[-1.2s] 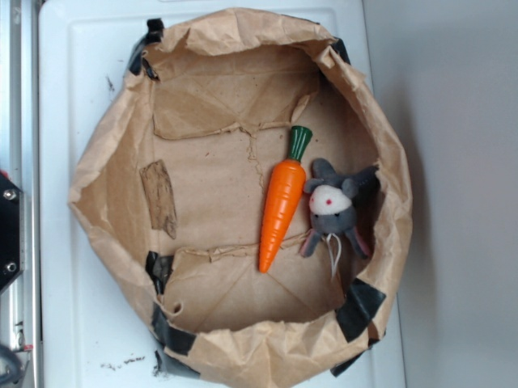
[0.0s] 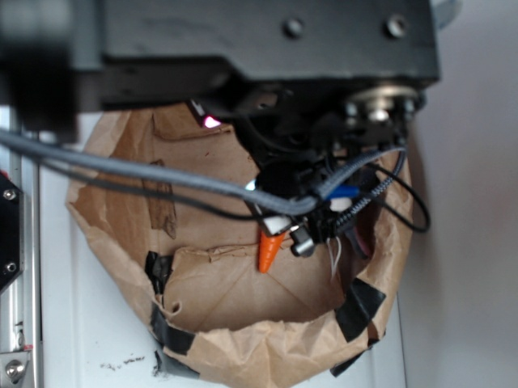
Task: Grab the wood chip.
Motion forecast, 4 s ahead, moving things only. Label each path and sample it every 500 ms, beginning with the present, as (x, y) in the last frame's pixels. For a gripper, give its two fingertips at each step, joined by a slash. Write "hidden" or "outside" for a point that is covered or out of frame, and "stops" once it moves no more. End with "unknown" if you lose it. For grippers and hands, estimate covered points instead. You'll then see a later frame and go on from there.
black robot gripper: (215, 126)/(256, 186) (223, 127)/(267, 183) (220, 137)/(262, 179) (189, 146)/(231, 187) (158, 154)/(200, 194) (143, 167)/(187, 204) (138, 183)/(186, 217) (141, 185)/(184, 212) (147, 188)/(175, 205)

